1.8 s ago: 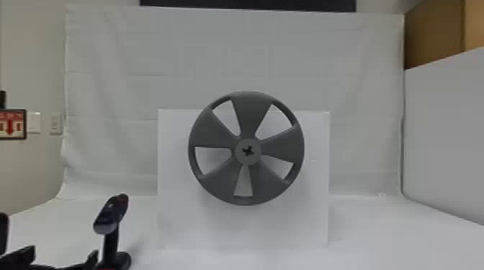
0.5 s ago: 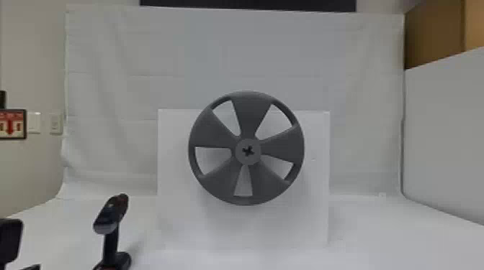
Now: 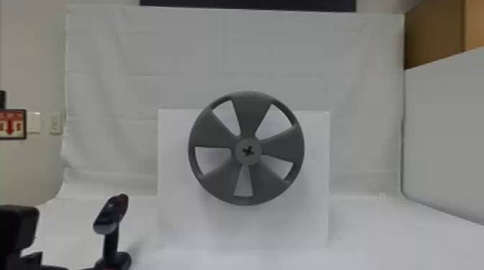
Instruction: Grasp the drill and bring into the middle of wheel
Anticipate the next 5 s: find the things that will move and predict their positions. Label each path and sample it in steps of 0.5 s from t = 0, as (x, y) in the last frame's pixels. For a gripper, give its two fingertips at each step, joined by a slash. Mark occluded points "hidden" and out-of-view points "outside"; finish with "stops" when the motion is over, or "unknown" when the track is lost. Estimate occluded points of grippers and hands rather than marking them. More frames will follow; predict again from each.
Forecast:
robot's left gripper: (47, 258)/(104, 263) (65, 255)/(117, 260) (78, 256)/(127, 256) (95, 252)/(141, 249) (98, 246)/(143, 246) (94, 248)/(137, 248) (88, 245)/(132, 245) (90, 244)/(133, 244) (97, 242)/(128, 242) (108, 241)/(119, 241) (104, 242)/(116, 242)

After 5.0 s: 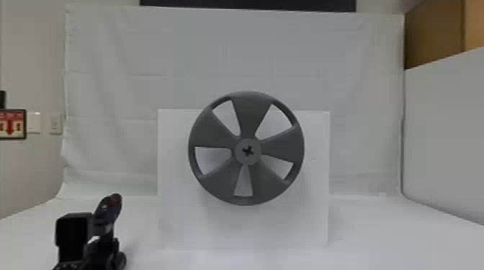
dark blue cordless drill: (107, 231) (100, 222) (111, 206) (129, 194) (170, 201) (197, 202) (210, 196) (222, 196) (227, 194) (230, 193) (232, 192)
robot's left gripper: (104, 242)/(116, 242) (98, 232)/(110, 231) (100, 213)/(113, 214) (127, 202)/(140, 204) (174, 210)/(187, 214) (196, 209)/(209, 213) (212, 200)/(224, 205) (221, 203)/(232, 208) (224, 198)/(236, 203) stops

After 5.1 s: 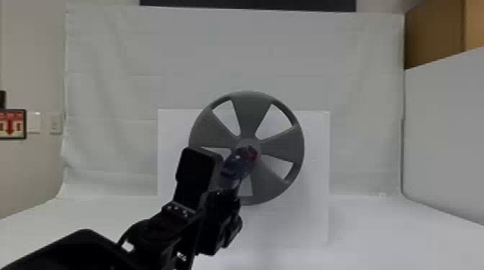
dark blue cordless drill: (231, 192) (228, 192) (227, 192) (227, 192) (226, 192) (226, 192) (220, 193) (194, 196) (177, 220) (172, 230) (169, 237)
robot's left gripper: (227, 197)/(238, 202) (223, 197)/(235, 202) (222, 197)/(234, 201) (222, 196)/(233, 201) (221, 197)/(233, 202) (221, 196)/(232, 201) (221, 199)/(232, 203) (193, 202)/(205, 205) (177, 228)/(189, 230) (171, 240)/(183, 241) (168, 245)/(180, 246)

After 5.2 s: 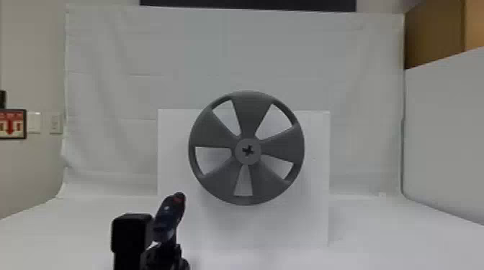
robot's left gripper: (167, 247)/(179, 248) (166, 251)/(178, 252) (152, 259)/(178, 258) (136, 267)/(187, 265) (134, 251)/(181, 256) (122, 248)/(161, 259) (90, 244)/(130, 255) (65, 241)/(110, 243) (55, 231)/(106, 233) (59, 231)/(109, 235) (58, 237)/(109, 240)

